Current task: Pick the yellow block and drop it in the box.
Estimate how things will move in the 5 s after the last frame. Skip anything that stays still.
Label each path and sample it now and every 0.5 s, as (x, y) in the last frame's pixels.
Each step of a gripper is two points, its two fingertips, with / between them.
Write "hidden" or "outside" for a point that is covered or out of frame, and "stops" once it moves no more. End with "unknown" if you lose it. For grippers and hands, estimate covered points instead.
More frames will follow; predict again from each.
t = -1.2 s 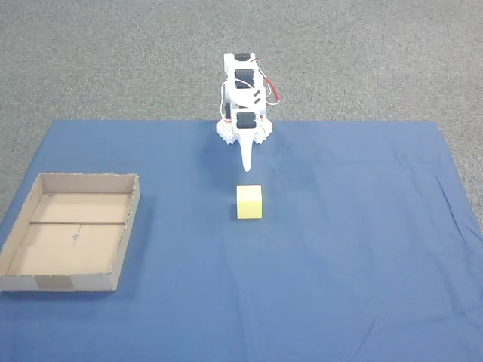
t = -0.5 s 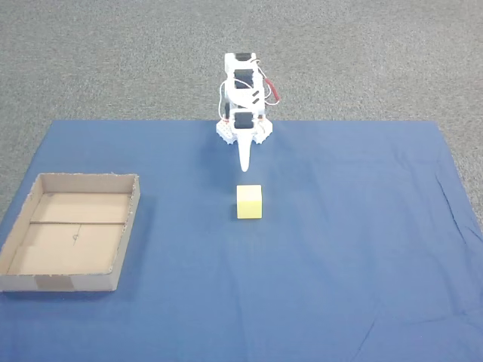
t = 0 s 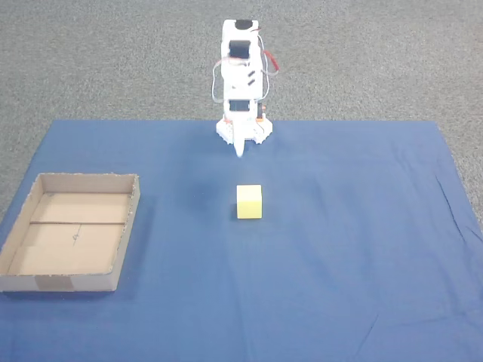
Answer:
yellow block: (249, 201) (249, 201) (227, 165) (178, 117) (129, 158) (80, 199) (51, 224) stops
white robot gripper: (239, 156)/(239, 153) (253, 205)/(249, 189) (228, 172)/(229, 162) (178, 115)/(186, 117) (157, 132)/(164, 133) (136, 149)/(141, 150) (154, 162)/(157, 162) (229, 169)/(229, 166) (241, 171)/(241, 168) stops

